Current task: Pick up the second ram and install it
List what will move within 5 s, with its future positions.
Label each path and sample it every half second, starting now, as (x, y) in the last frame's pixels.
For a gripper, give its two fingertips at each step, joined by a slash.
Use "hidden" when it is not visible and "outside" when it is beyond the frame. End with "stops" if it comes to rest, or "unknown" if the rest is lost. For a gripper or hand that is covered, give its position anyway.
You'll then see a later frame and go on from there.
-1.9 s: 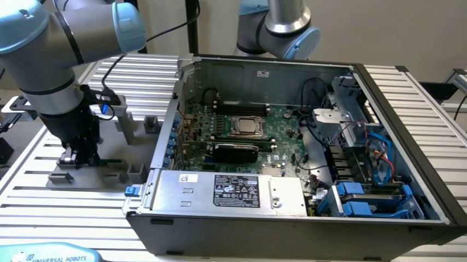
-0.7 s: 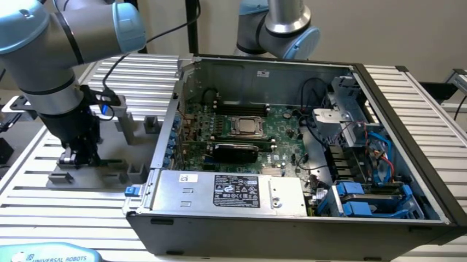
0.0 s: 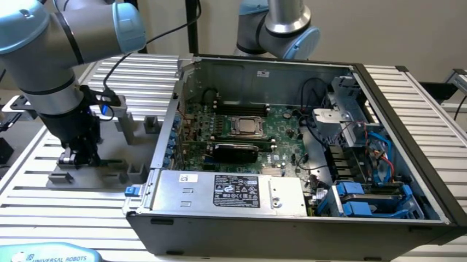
green RAM stick: (90, 163) (89, 162) (87, 159) (84, 153) (80, 146) (78, 138) (77, 130) (82, 122) (88, 113) (97, 103) (108, 97)
gripper: (95, 163)/(94, 164) (94, 162)/(94, 164) (92, 158)/(91, 160) (88, 152)/(87, 153) (84, 145)/(83, 147) (81, 138)/(80, 139) (82, 130)/(81, 132) (86, 122)/(85, 123) (94, 113)/(93, 114) (102, 103)/(101, 105) (112, 93)/(111, 94)

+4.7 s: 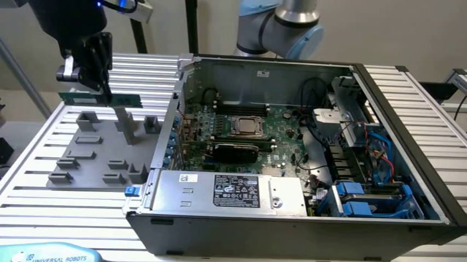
green RAM stick: (100, 100) (113, 96) (125, 92) (138, 88) (151, 85) (165, 86) (180, 87) (194, 87) (209, 89) (222, 90) (232, 89)
gripper: (106, 99)/(105, 101) (116, 89)/(115, 90) (129, 85)/(128, 86) (143, 84)/(143, 85) (157, 84)/(157, 86) (172, 85)/(171, 86) (186, 85)/(185, 87) (200, 87)/(200, 88) (214, 89)/(214, 90) (227, 89)/(227, 91) (237, 89)/(238, 90)

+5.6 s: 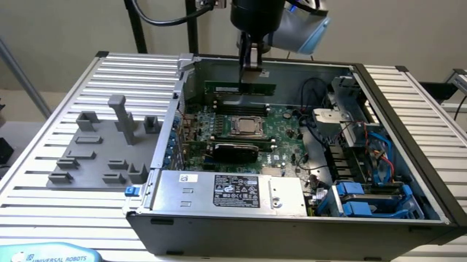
green RAM stick: (240, 89) (243, 88) (245, 91) (246, 93) (247, 96) (247, 96) (247, 96) (247, 96) (247, 99) (246, 102) (246, 106)
gripper: (243, 88)/(244, 89) (246, 87)/(246, 88) (248, 90)/(248, 91) (250, 93)/(250, 94) (251, 95)/(251, 96) (251, 95)/(251, 96) (251, 95)/(251, 96) (251, 95)/(251, 97) (250, 98)/(250, 99) (249, 101)/(250, 102) (249, 104)/(249, 106)

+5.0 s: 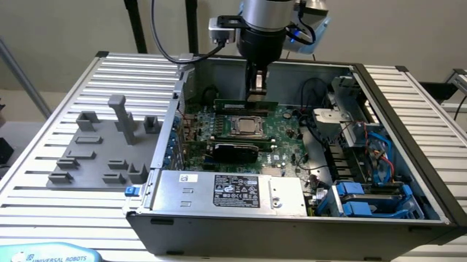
green RAM stick: (246, 106) (246, 109) (245, 112) (245, 115) (244, 118) (244, 121) (244, 124) (244, 127) (244, 129) stops
gripper: (249, 104)/(249, 106) (249, 108)/(249, 109) (249, 111)/(249, 112) (249, 114)/(249, 115) (248, 117)/(248, 118) (248, 120)/(248, 121) (247, 123)/(247, 124) (247, 126)/(247, 128) (246, 130)/(247, 131) stops

